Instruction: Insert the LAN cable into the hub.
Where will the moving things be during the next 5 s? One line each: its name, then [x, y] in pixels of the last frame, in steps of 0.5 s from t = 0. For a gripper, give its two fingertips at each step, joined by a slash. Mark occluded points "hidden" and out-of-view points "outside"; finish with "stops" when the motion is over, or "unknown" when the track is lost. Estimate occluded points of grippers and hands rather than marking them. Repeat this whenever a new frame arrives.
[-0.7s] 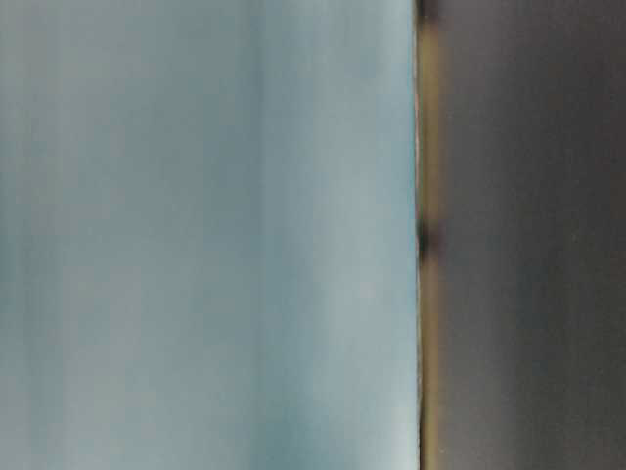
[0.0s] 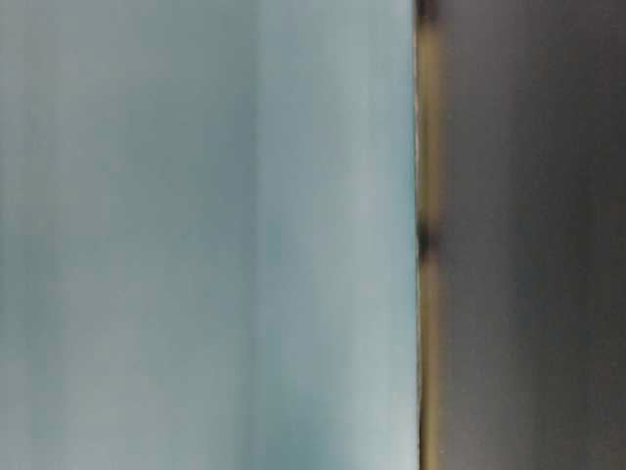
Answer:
grey USB hub: hidden hidden hidden hidden hidden hidden hidden hidden [551, 404] [547, 393] [543, 382]
left gripper: outside outside [545, 433]/[562, 443] [598, 395]/[617, 406] outside outside outside outside [547, 392]/[576, 409] [544, 379]/[573, 396] [541, 365]/[570, 383]

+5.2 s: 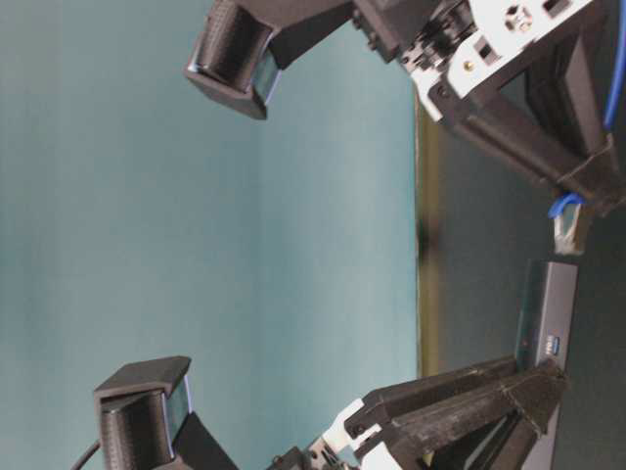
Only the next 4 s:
grey USB hub: [541, 377] [548, 370] [556, 361] [559, 353] [568, 354] [545, 323] [540, 329] [566, 377] [581, 406]
blue LAN cable: [594, 162] [590, 158] [593, 161] [598, 176] [601, 192] [605, 195] [607, 215] [609, 249] [609, 270]
left gripper: [540, 359]/[568, 377] [545, 352]/[575, 370] [555, 340]/[585, 358] [560, 327]/[589, 344] [570, 323]/[600, 341] [556, 292]/[585, 308] [552, 300]/[580, 314] [569, 346]/[598, 362] [579, 374]/[608, 392]
right gripper: [587, 204]/[613, 210] [581, 209]/[606, 215] [587, 205]/[610, 212] [599, 199]/[620, 208] [605, 202]/[624, 210] [606, 203]/[624, 213] [593, 203]/[622, 210] [570, 203]/[616, 204] [556, 203]/[612, 201]

